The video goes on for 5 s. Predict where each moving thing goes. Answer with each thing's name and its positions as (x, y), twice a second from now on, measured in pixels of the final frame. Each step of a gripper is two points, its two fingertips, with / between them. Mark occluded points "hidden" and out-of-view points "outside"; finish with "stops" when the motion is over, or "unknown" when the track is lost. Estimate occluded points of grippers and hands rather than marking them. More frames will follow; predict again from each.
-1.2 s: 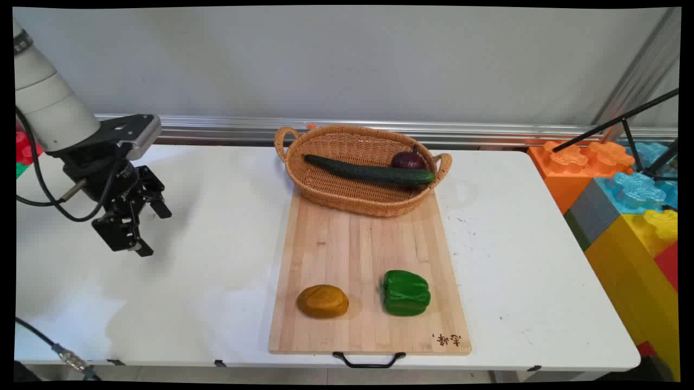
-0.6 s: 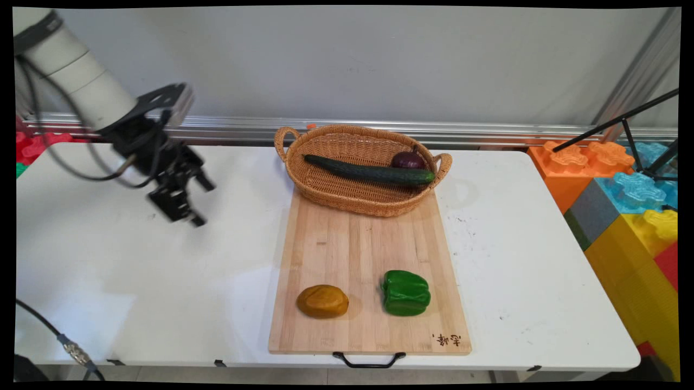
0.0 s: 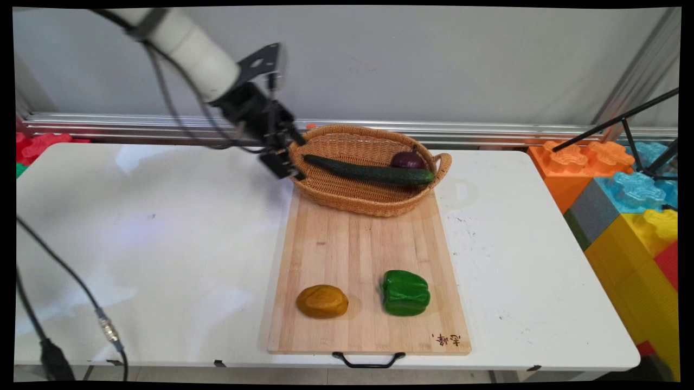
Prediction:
long green cucumber: (370, 172) (370, 172) (370, 172) (370, 172) (371, 168) (363, 148) (360, 139) (360, 138) (360, 150) (361, 197) (366, 225)
black robot gripper: (300, 178)/(304, 142) (324, 183)/(327, 150) (348, 189)/(351, 158) (371, 193)/(373, 166) (368, 185)/(370, 165) (362, 169)/(364, 149) (361, 163)/(363, 143) (362, 164)/(364, 142) (363, 179)/(364, 155) (363, 228)/(364, 202) (371, 252)/(370, 227)

